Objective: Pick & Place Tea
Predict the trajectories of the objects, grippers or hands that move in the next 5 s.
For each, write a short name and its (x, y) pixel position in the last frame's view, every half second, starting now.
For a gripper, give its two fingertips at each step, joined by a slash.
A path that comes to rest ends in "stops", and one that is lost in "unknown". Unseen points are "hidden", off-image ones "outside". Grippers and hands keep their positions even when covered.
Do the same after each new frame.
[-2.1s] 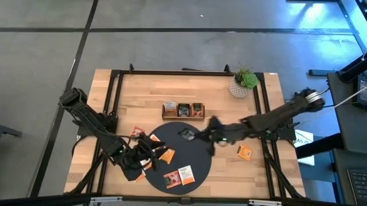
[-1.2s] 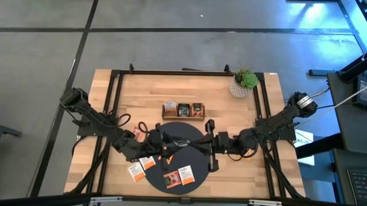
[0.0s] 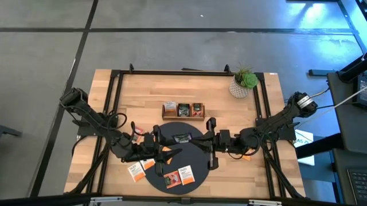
dark tea packet: (182, 138) (182, 139) (182, 139) (182, 140) (185, 150) (188, 145) (189, 143) (188, 137) (184, 113) (183, 110) (183, 110)
robot's left gripper: (181, 142)/(182, 149) (181, 139)/(182, 146) (180, 139)/(181, 144) (180, 141)/(180, 142) (182, 150)/(183, 151) (186, 147)/(186, 147) (186, 144)/(186, 146) (180, 141)/(180, 145) (166, 136)/(166, 140) stops
robot's right gripper: (189, 140)/(189, 140) (188, 141)/(188, 141) (188, 141)/(188, 141) (189, 147)/(188, 142) (205, 142)/(204, 131) (191, 148)/(190, 140) (189, 141)/(189, 140) (188, 131)/(188, 131) (183, 113)/(183, 113) (184, 107)/(184, 107) (182, 111)/(182, 111)

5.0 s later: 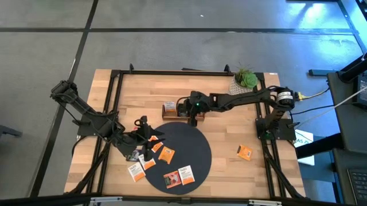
robot's left gripper: (164, 134)/(165, 139) (164, 134)/(165, 139) (164, 134)/(165, 139) (166, 146)/(167, 150) (165, 161)/(165, 163) (159, 154)/(159, 155) (158, 158)/(159, 159) (161, 161)/(161, 162) (164, 163)/(163, 165) (165, 160)/(165, 165) (165, 156)/(164, 161)
robot's right gripper: (182, 111)/(182, 111) (184, 108)/(184, 107) (184, 109)/(185, 105) (180, 140)/(179, 135) (175, 146)/(176, 141) (168, 151)/(168, 147) (167, 149)/(167, 146) (170, 149)/(170, 148) stops

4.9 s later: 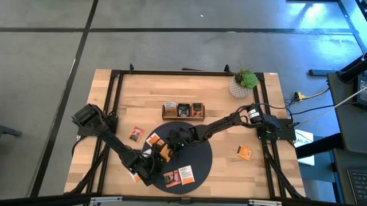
orange and red tea packet: (166, 152) (167, 152) (167, 152) (167, 152) (167, 153) (164, 153) (176, 141) (185, 138) (188, 137) stops
robot's left gripper: (165, 158)/(163, 163) (166, 154)/(165, 158) (167, 155)/(167, 157) (167, 155)/(167, 156) (166, 158)/(166, 158) (163, 154)/(163, 154) (175, 139)/(175, 139) (185, 135)/(185, 135) (186, 134)/(186, 134) (189, 134)/(189, 134) (190, 135)/(190, 135)
robot's right gripper: (170, 149)/(170, 148) (170, 149)/(170, 148) (170, 149)/(170, 148) (170, 149)/(170, 148) (170, 149)/(170, 148) (172, 140)/(172, 138) (201, 129)/(201, 128) (200, 135)/(201, 132) (192, 138)/(194, 130) (189, 136)/(191, 131) (191, 135)/(191, 135)

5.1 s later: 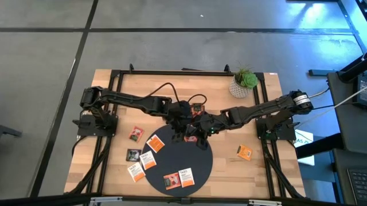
orange and red tea packet: (190, 137) (192, 138) (200, 110) (199, 110) (197, 113) stops
robot's left gripper: (190, 135)/(190, 135) (188, 133)/(188, 134) (177, 123)/(176, 126) (172, 125)/(172, 127) stops
robot's right gripper: (191, 135)/(191, 135) (194, 134)/(194, 134) (202, 110)/(202, 110) (202, 107)/(202, 107) (201, 109)/(201, 109) (201, 109)/(201, 107) (195, 106)/(197, 102) (197, 112)/(197, 108) (196, 110)/(196, 106) (198, 111)/(198, 108) (198, 110)/(198, 110)

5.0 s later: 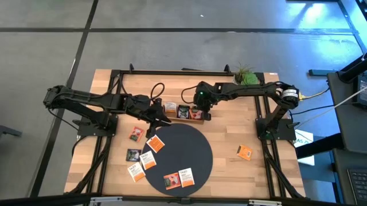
robot's left gripper: (171, 122)/(171, 125) (171, 123)/(171, 125) (171, 123)/(170, 125) (171, 123)/(170, 125) (171, 123)/(170, 125) (170, 135)/(170, 137) (181, 166)/(180, 169) (184, 186)/(184, 188) (187, 187)/(186, 189) (186, 186)/(186, 189) (187, 184)/(187, 186)
robot's right gripper: (198, 110)/(198, 110) (198, 107)/(198, 106) (200, 108)/(200, 108) (200, 112)/(200, 112) (201, 113)/(202, 109) (189, 126)/(190, 122) (192, 150)/(192, 146) (190, 164)/(191, 160) (189, 172)/(191, 165) stops

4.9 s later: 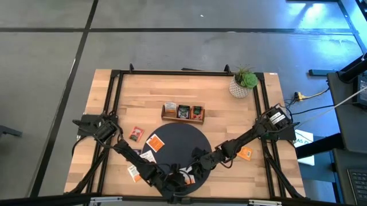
white and orange Tazo tea packet: (187, 176) (188, 175) (186, 172) (178, 154) (169, 109) stops
robot's left gripper: (187, 184)/(187, 187) (187, 183)/(187, 186) (187, 183)/(187, 186) (176, 159)/(177, 162) (159, 132)/(159, 135) (159, 122)/(159, 125) (160, 121)/(160, 124) (160, 121)/(160, 124) (165, 139)/(164, 142) (167, 169)/(167, 171) (171, 181)/(171, 183)
robot's right gripper: (188, 174)/(191, 167) (189, 172)/(190, 169) (189, 169)/(189, 169) (182, 152)/(182, 151) (172, 110)/(172, 110) (171, 105)/(171, 105) (172, 105)/(172, 105) (172, 104)/(173, 102) (170, 132)/(169, 129) (184, 175)/(183, 171) (185, 179)/(185, 176)

